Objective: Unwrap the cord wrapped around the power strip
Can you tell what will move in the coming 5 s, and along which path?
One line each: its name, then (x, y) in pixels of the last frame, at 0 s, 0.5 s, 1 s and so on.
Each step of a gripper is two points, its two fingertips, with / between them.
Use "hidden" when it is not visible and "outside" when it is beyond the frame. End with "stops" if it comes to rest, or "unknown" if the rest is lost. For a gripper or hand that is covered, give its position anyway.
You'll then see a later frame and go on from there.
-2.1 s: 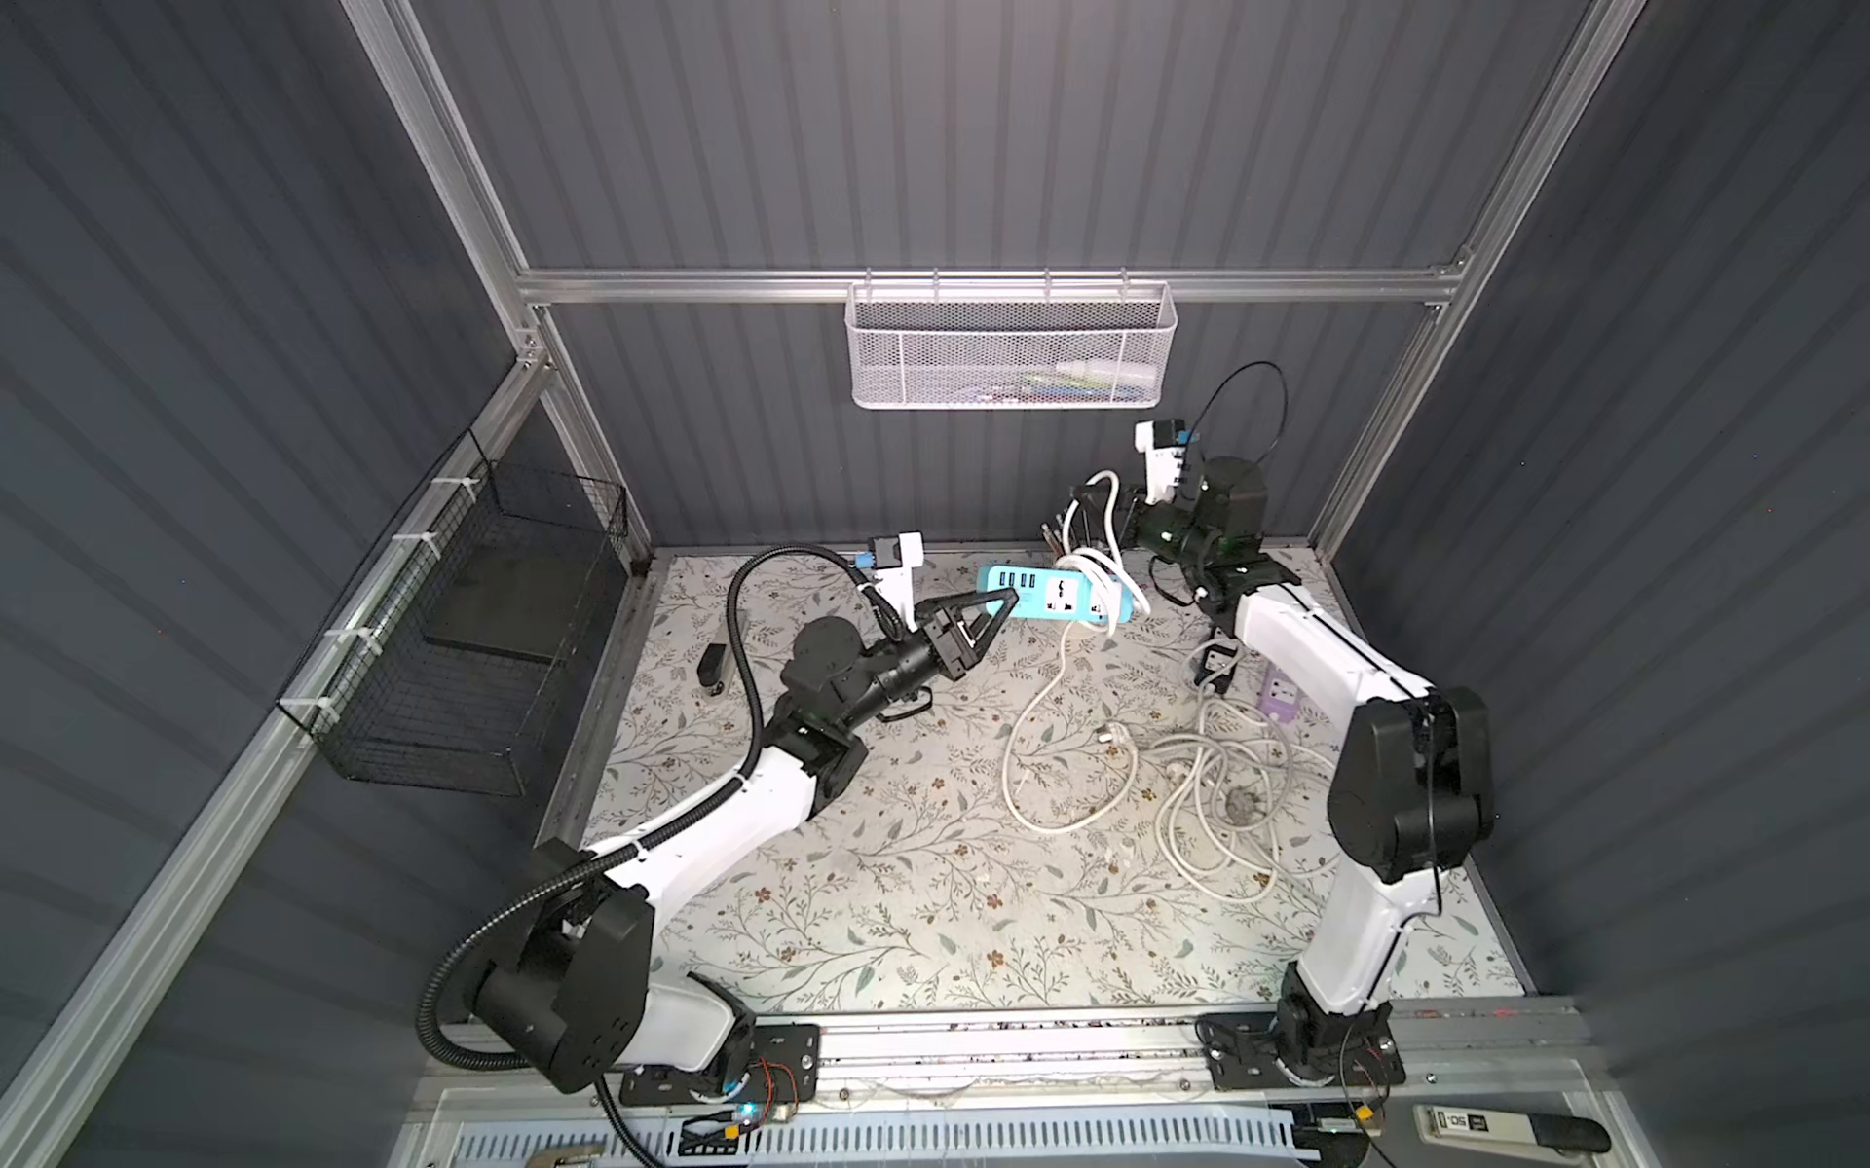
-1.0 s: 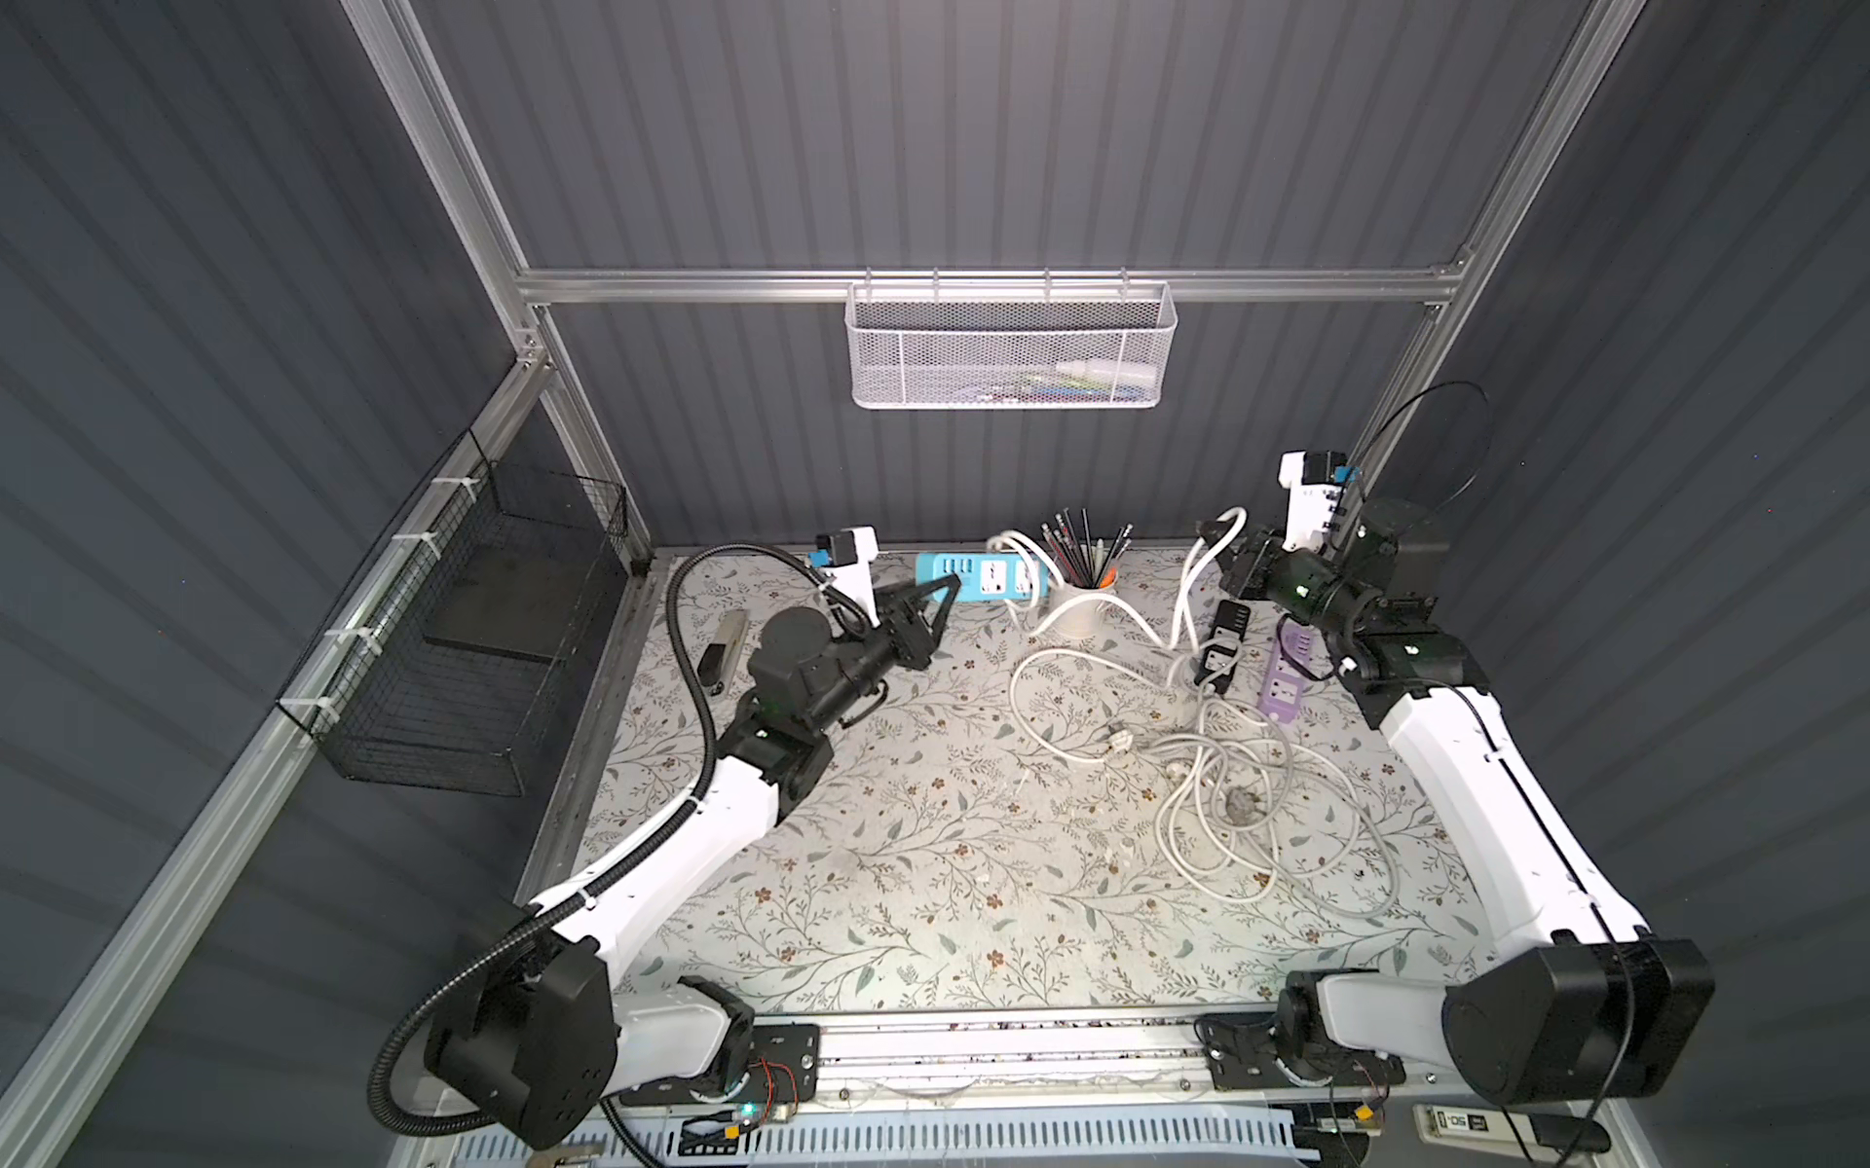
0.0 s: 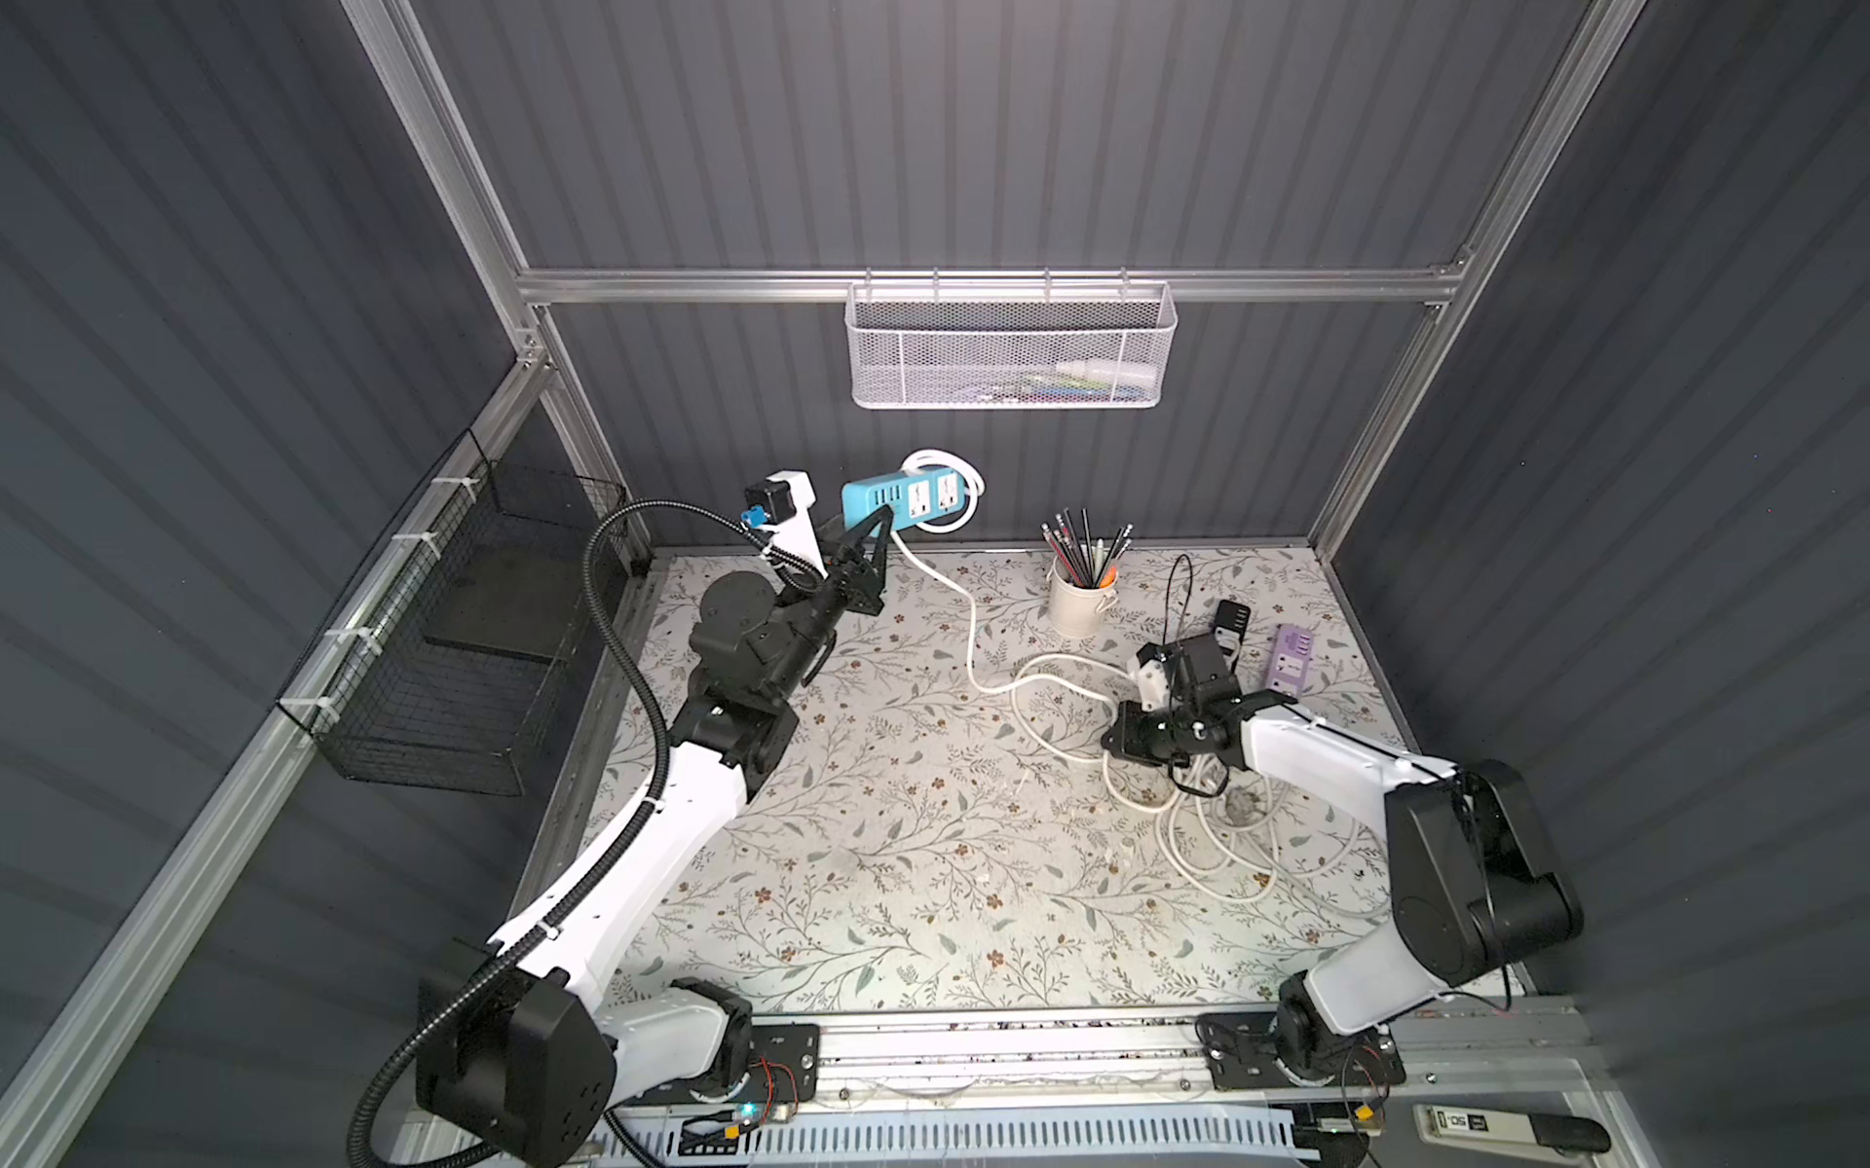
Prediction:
blue power strip: (906, 499) (904, 499) (914, 500) (934, 502) (952, 502) (969, 502) (985, 502) (982, 511) (975, 523) (967, 522) (965, 504)
white power cord: (1023, 642) (1011, 639) (1012, 639) (1017, 640) (1023, 644) (1029, 648) (1034, 650) (1050, 641) (1069, 629) (1077, 630) (1059, 659)
robot's left gripper: (862, 507)/(885, 510) (858, 507)/(881, 510) (870, 507)/(891, 510) (887, 504)/(906, 506) (910, 500)/(926, 504) (928, 505)/(942, 510) (932, 502)/(945, 507) (932, 502)/(945, 506) (921, 527)/(935, 531) (911, 528)/(926, 531) (918, 507)/(934, 509)
robot's right gripper: (1104, 742)/(1108, 743) (1070, 763)/(1073, 764) (1054, 760)/(1085, 765) (1043, 693)/(1096, 686) (988, 598)/(1033, 572) (959, 553)/(998, 524) (960, 536)/(964, 533) (993, 520)/(995, 518) (1060, 466)/(1062, 465) (1121, 492)/(1124, 490) (1043, 642)/(1045, 640)

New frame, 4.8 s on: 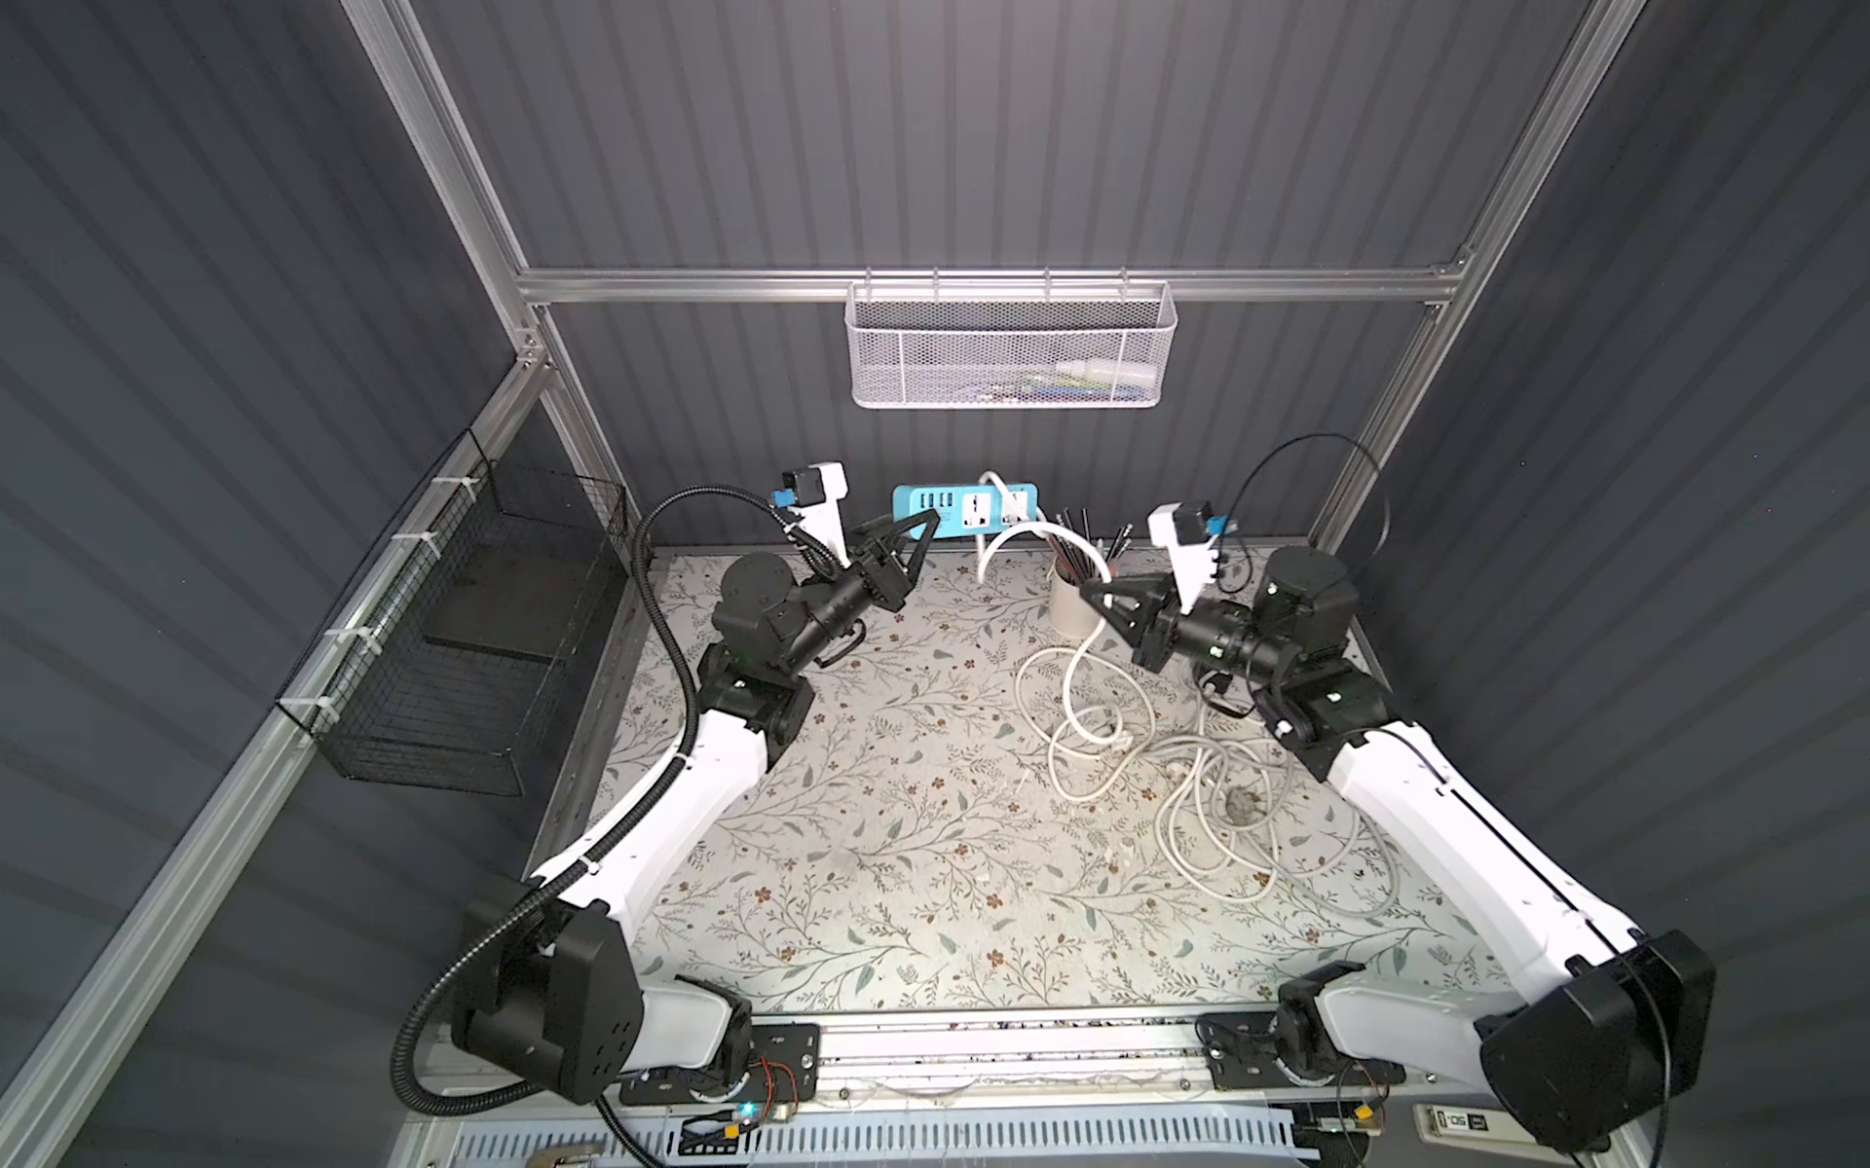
blue power strip: (967, 508) (962, 501) (971, 539) (988, 600) (949, 571) (920, 510) (906, 476) (906, 464) (897, 438) (895, 438) (910, 463)
white power cord: (1069, 651) (1045, 670) (1060, 654) (1098, 632) (1118, 634) (1119, 676) (1088, 694) (1065, 685) (1061, 675) (1061, 675) (1062, 691)
robot's left gripper: (916, 512)/(932, 514) (918, 502)/(933, 504) (924, 549)/(936, 549) (941, 609)/(954, 610) (904, 572)/(922, 572) (880, 507)/(901, 507) (870, 483)/(891, 484) (866, 476)/(888, 477) (848, 435)/(872, 438) (841, 426)/(867, 428) (863, 459)/(886, 462)
robot's right gripper: (1082, 592)/(1084, 589) (1005, 671)/(1007, 670) (1026, 558)/(1027, 557) (1122, 478)/(1124, 478) (1202, 527)/(1205, 527) (1175, 669)/(1178, 670) (1088, 739)/(1092, 739) (1049, 743)/(1052, 744) (1040, 737)/(1043, 738) (1023, 738)/(1058, 743) (1036, 684)/(1092, 672)

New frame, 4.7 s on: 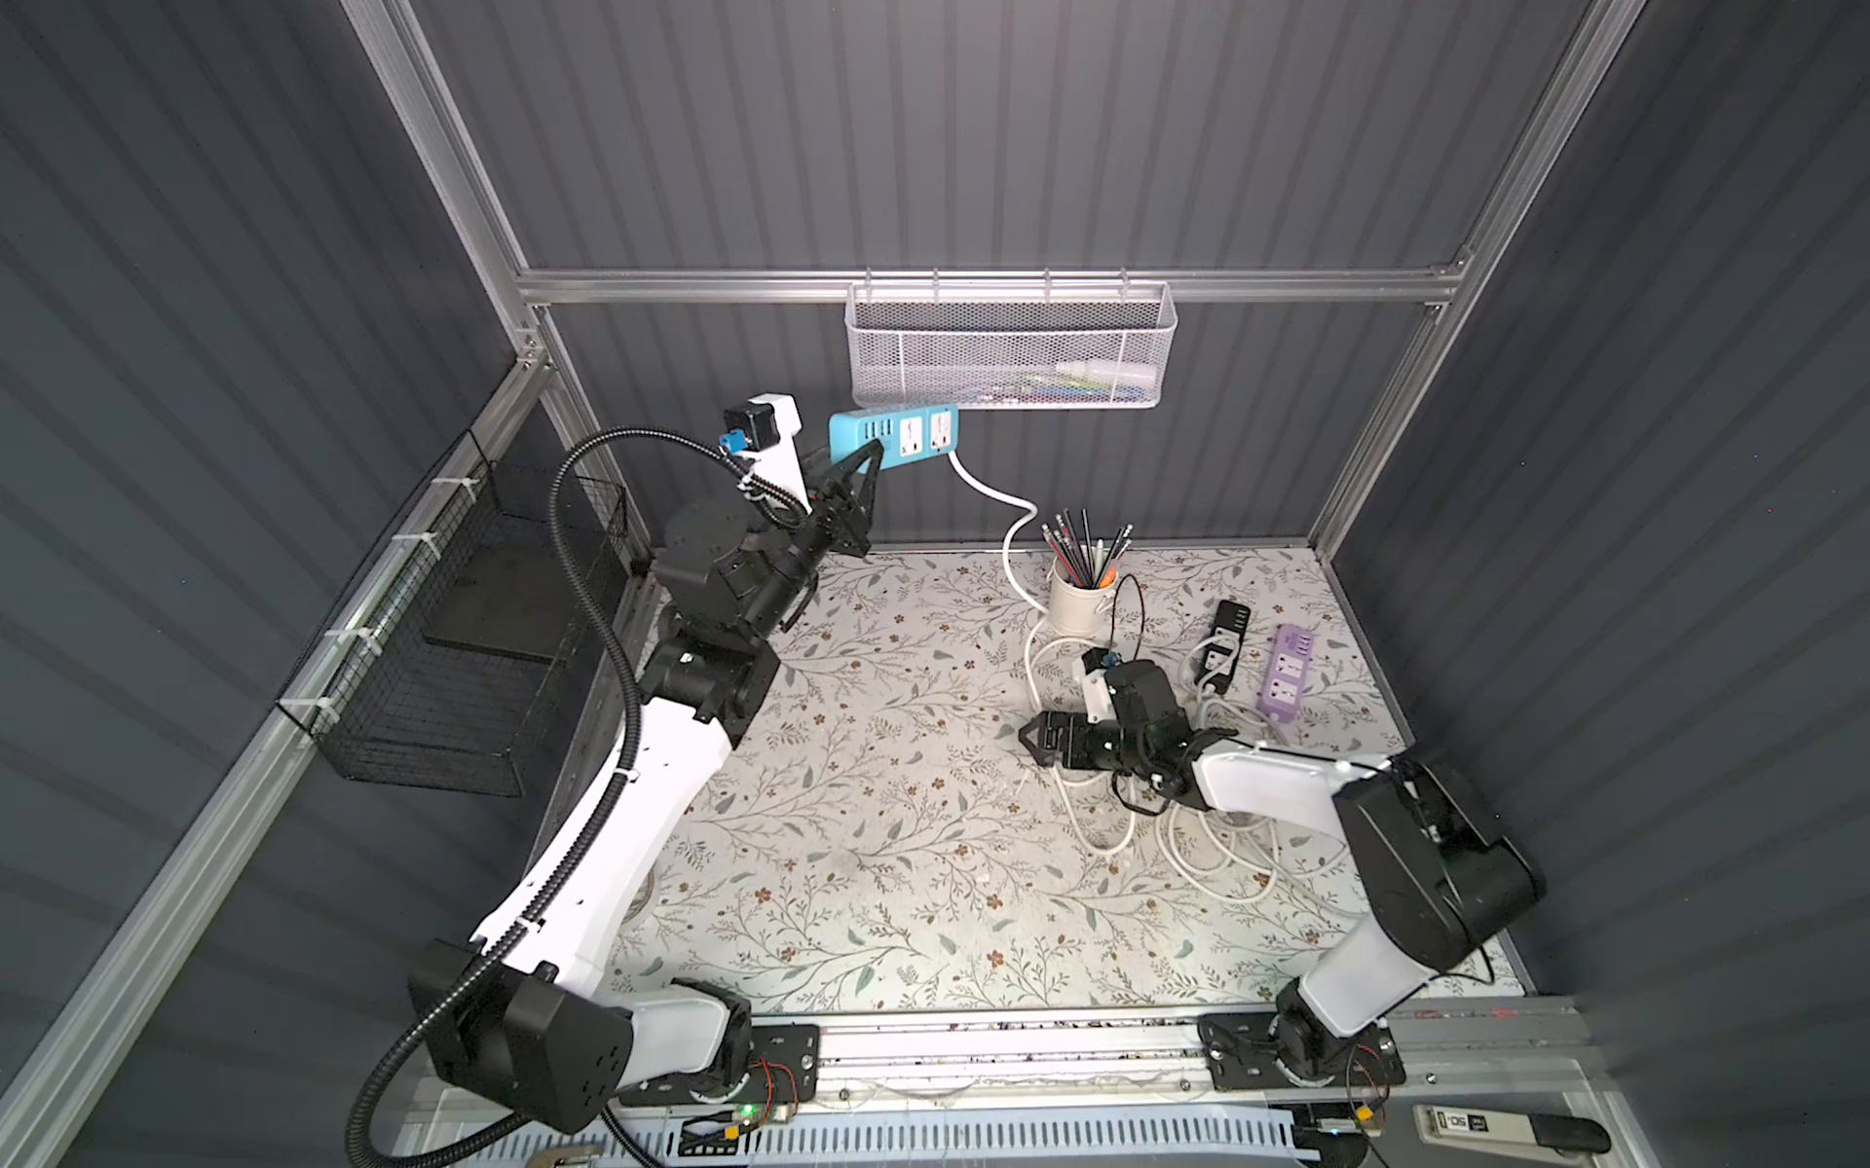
blue power strip: (894, 438) (921, 479) (948, 521) (965, 539) (974, 544) (979, 558) (980, 557) (988, 556) (999, 557) (1026, 566) (1093, 569)
white power cord: (1061, 675) (1063, 703) (1065, 730) (1066, 744) stops
robot's left gripper: (850, 442)/(875, 445) (875, 470)/(897, 474) (906, 519)/(925, 523) (925, 540)/(942, 544) (932, 534)/(949, 538) (936, 546)/(952, 551) (940, 549)/(955, 553) (935, 541)/(951, 545) (912, 524)/(965, 536) (855, 521)/(927, 535) (817, 543)/(896, 563)
robot's right gripper: (1021, 733)/(1075, 735) (1042, 645)/(1100, 619) (1033, 615)/(1088, 560) (1005, 615)/(1048, 544) (986, 618)/(1025, 545) (986, 598)/(1028, 525) (978, 592)/(1007, 536) (976, 592)/(996, 551) (996, 600)/(1017, 566) (1023, 599)/(1050, 573) (1077, 592)/(1109, 578)

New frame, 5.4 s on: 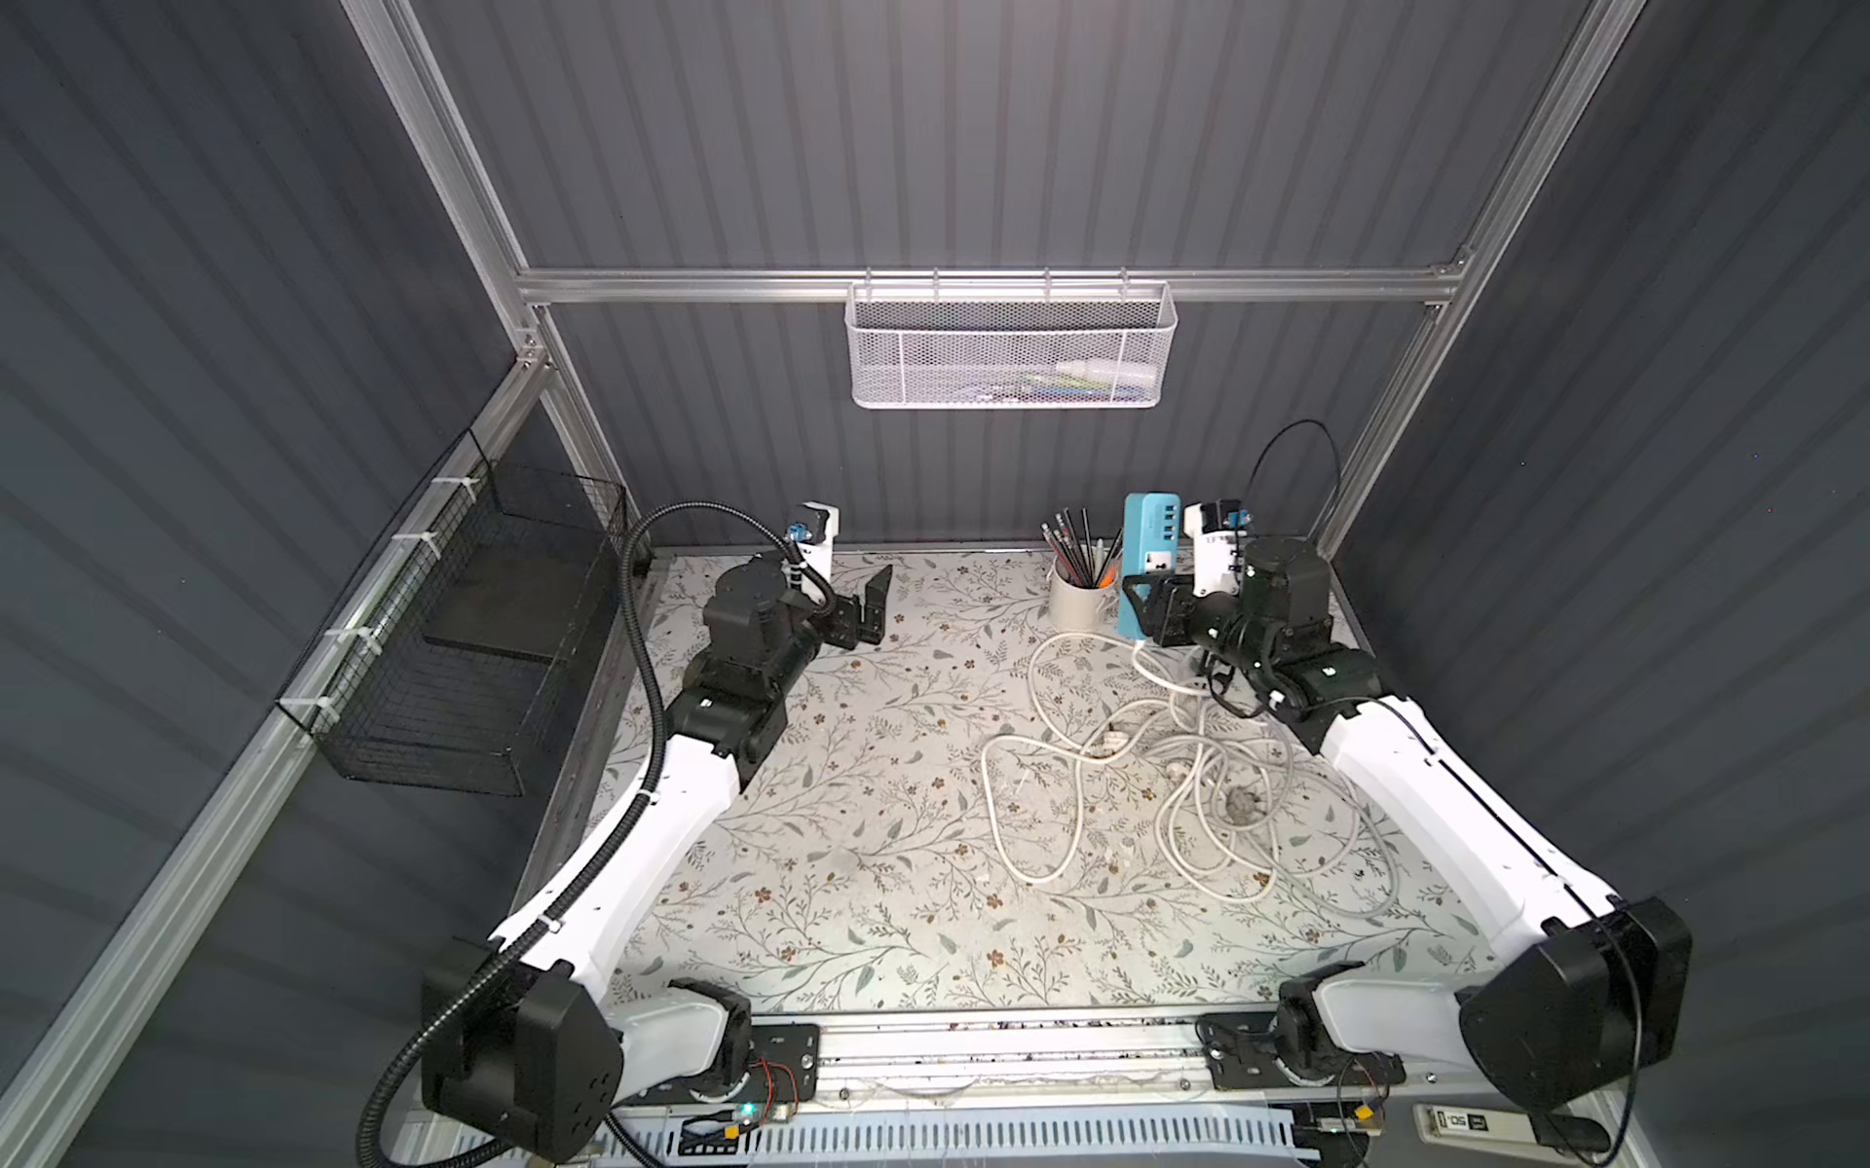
blue power strip: (1148, 566) (1183, 572) (1172, 566) (1175, 588) (1177, 609) (1187, 635) (1189, 645) (1172, 645) stops
robot's left gripper: (811, 550)/(890, 571) (815, 553)/(896, 580) (818, 555)/(899, 584) (820, 552)/(901, 583) (821, 552)/(902, 583) (820, 550)/(902, 581) (822, 553)/(904, 585) (823, 555)/(905, 587) (824, 555)/(906, 588) (816, 563)/(897, 590) (779, 609)/(857, 617)
robot's right gripper: (1128, 582)/(1161, 581) (1161, 580)/(1191, 591) (1150, 570)/(1178, 585) (1158, 573)/(1187, 588) (1165, 597)/(1195, 609) (1178, 633)/(1209, 645) (1173, 638)/(1204, 651) (1151, 625)/(1209, 649) (1153, 580)/(1215, 600) (1191, 559)/(1260, 578) (1266, 659)/(1342, 689)

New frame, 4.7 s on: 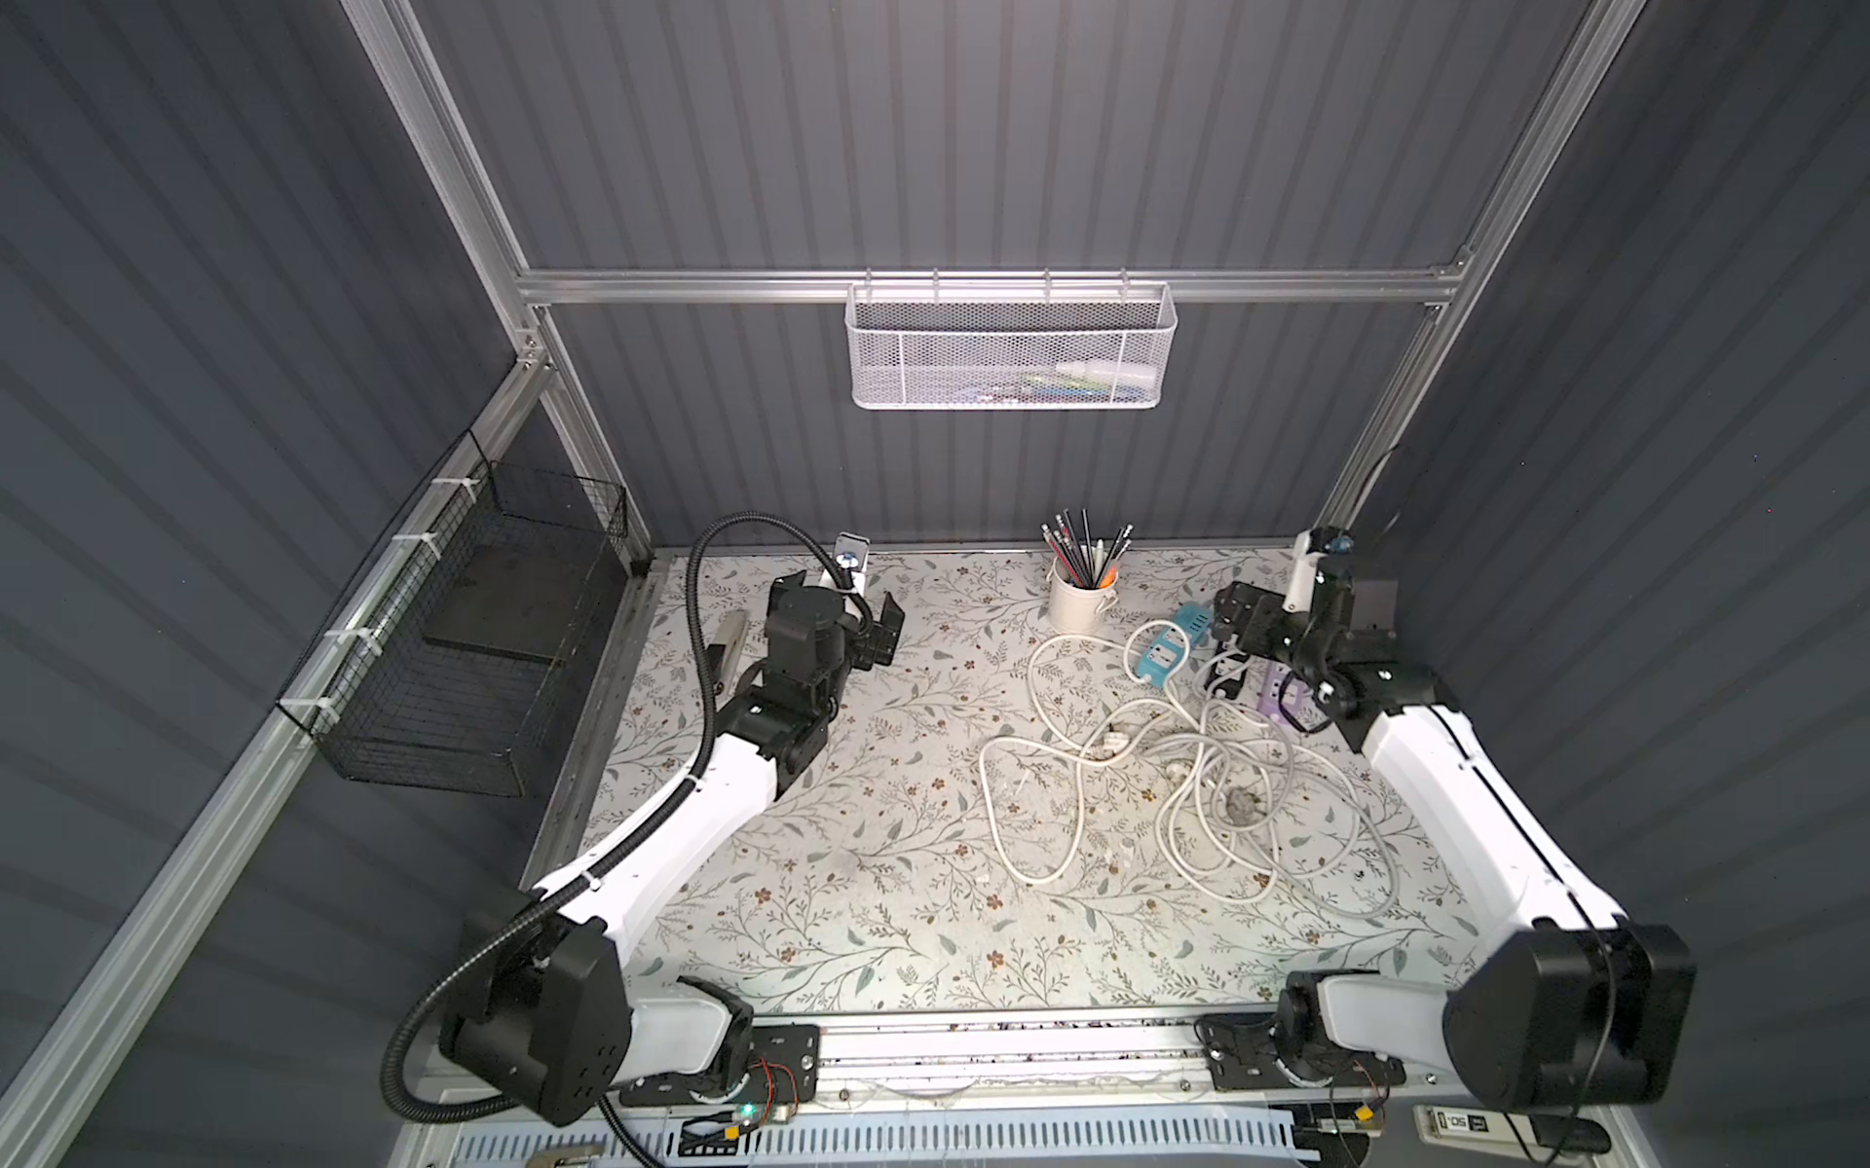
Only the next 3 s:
robot's left gripper: (807, 576)/(886, 597) (736, 675)/(812, 672) (698, 737)/(769, 723) (709, 720)/(780, 709) stops
robot's right gripper: (1220, 597)/(1293, 618) (1278, 693)/(1353, 729) (1285, 699)/(1359, 738) (1287, 713)/(1362, 751) (1255, 701)/(1331, 725) (1214, 684)/(1286, 689) (1209, 690)/(1280, 694)

